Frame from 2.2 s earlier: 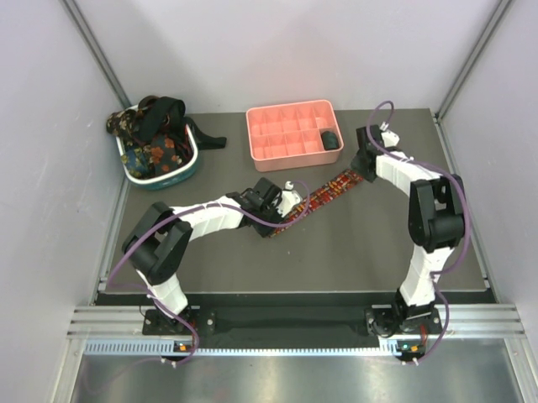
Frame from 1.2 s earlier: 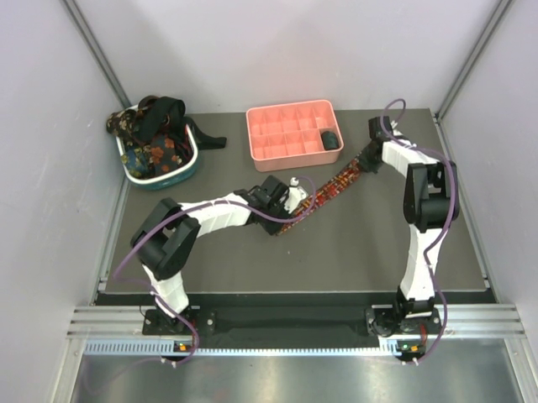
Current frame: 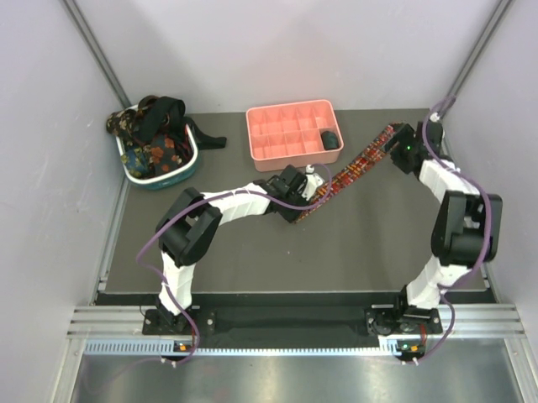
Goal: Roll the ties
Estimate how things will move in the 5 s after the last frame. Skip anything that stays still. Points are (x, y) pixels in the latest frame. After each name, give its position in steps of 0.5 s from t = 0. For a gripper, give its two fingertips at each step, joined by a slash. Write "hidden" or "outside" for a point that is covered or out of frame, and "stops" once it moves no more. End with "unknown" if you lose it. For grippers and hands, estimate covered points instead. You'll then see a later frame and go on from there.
robot's right gripper: (380, 148)/(393, 161) (353, 185)/(362, 191) (321, 196)/(321, 196) (304, 203)/(304, 203) (303, 207)/(303, 207) (303, 208)/(303, 208) (303, 208)/(303, 208) (302, 207)/(304, 208) (322, 194)/(328, 196) (318, 222)/(327, 219) (279, 255)/(288, 243)

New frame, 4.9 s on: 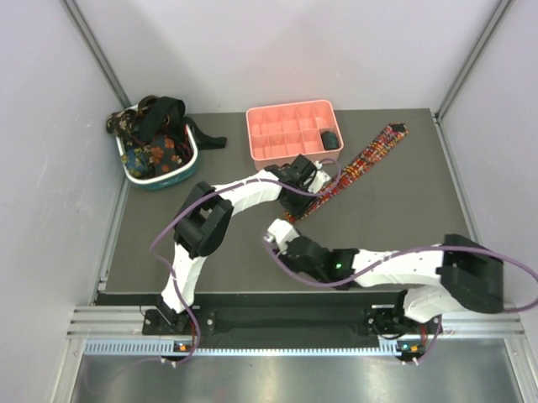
robot's left gripper: (293, 212)/(300, 219) (293, 213)/(300, 220) (291, 215)/(298, 222) (287, 219)/(295, 226) (286, 220)/(295, 228) (289, 199)/(304, 212) (240, 168)/(265, 170) (216, 177)/(241, 171) (214, 187)/(236, 177) (248, 190)/(272, 196) (264, 196)/(282, 212)
robot's right gripper: (282, 255)/(291, 244) (268, 240)/(274, 226) (281, 228)/(286, 214) (286, 222)/(289, 211) (288, 221)/(289, 218) (288, 222)/(289, 219) (287, 223)/(289, 220) (284, 222)/(287, 219) (285, 219)/(287, 217) (291, 214)/(293, 213) (290, 216)/(291, 216)

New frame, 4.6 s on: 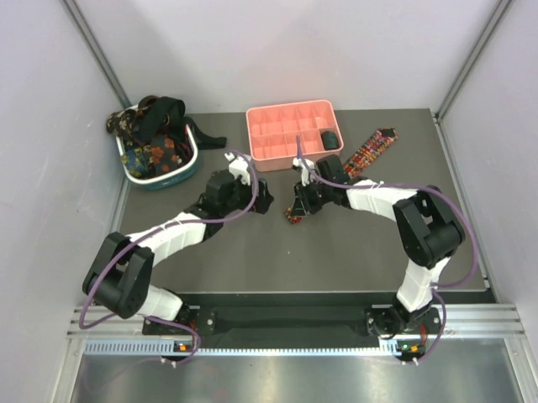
robot's left gripper: (249, 191)/(273, 198) (265, 197)/(282, 214) (281, 206)/(293, 227) (280, 206)/(292, 224) (284, 208)/(291, 220) (285, 206)/(294, 220) (285, 201)/(296, 217) (290, 200)/(300, 216) (289, 202)/(298, 218) (281, 195)/(296, 217) (267, 171)/(291, 186)

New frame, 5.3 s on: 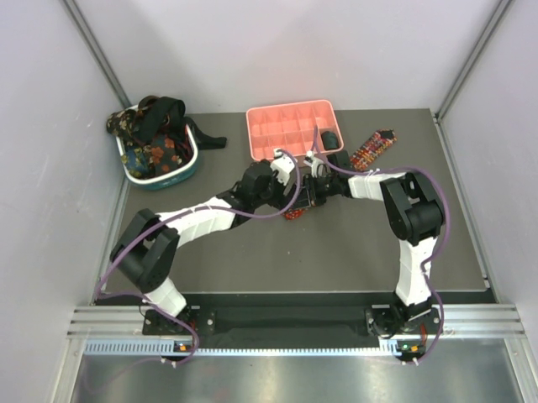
robot's left gripper: (274, 182)/(294, 197) (286, 194)/(302, 213) (291, 201)/(302, 218) (292, 203)/(300, 217) (293, 205)/(299, 214) (293, 205)/(298, 213) (293, 204)/(298, 212) (291, 204)/(297, 211) (291, 206)/(297, 213) stops
robot's right gripper: (293, 209)/(295, 209) (293, 209)/(294, 209) (292, 209)/(294, 208) (292, 209)/(294, 209) (293, 209)/(295, 209) (294, 208)/(297, 208) (301, 202)/(306, 203) (324, 202)/(330, 203) (312, 220)/(320, 216) (280, 240)/(289, 230) (272, 234)/(277, 222)

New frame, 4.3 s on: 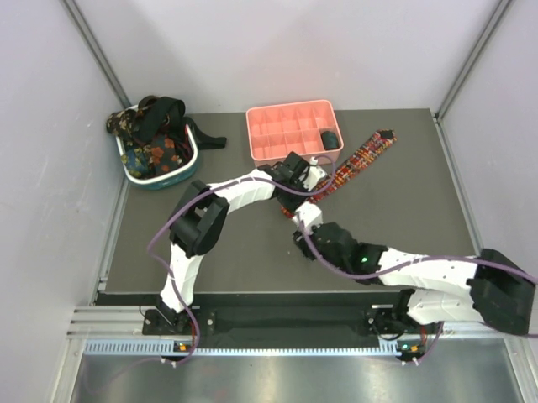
red patterned tie: (346, 171) (344, 172) (342, 173) (341, 174) (340, 174) (340, 174) (338, 174) (334, 175) stops
robot's left gripper: (292, 207)/(298, 213) (291, 209)/(297, 215) (289, 212)/(295, 218) (287, 215)/(294, 220) (287, 215)/(294, 221) (284, 210)/(300, 225) (268, 171)/(293, 183) (224, 173)/(250, 168) (223, 185)/(245, 175) (235, 198)/(258, 193) (258, 203)/(280, 208)
robot's right gripper: (295, 240)/(303, 232) (268, 235)/(274, 224) (276, 227)/(281, 215) (285, 221)/(289, 209) (288, 218)/(289, 214) (288, 218)/(289, 214) (287, 220)/(289, 216) (285, 222)/(288, 217) (284, 218)/(288, 215) (286, 217)/(289, 215) (288, 214)/(290, 213)

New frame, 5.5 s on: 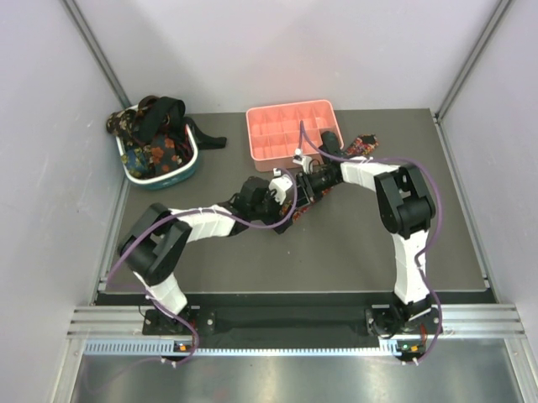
red patterned tie: (332, 175) (332, 175) (332, 175) (332, 175) (332, 175) (332, 175) (331, 176) (329, 177) (326, 181) (325, 184) (324, 186)
robot's left gripper: (275, 207)/(292, 222) (286, 197)/(302, 214) (286, 202)/(300, 216) (291, 207)/(300, 215) (291, 208)/(299, 216) (291, 208)/(299, 217) (288, 210)/(297, 218) (286, 215)/(295, 222) (284, 220)/(292, 226) (280, 224)/(289, 230) (279, 225)/(287, 231)
robot's right gripper: (291, 210)/(293, 210) (293, 210)/(295, 209) (295, 208)/(297, 208) (295, 208)/(298, 207) (297, 206)/(302, 205) (309, 199)/(315, 199) (332, 199)/(339, 199) (302, 230)/(311, 222) (268, 242)/(274, 230) (270, 235)/(275, 221) (274, 232)/(277, 218)

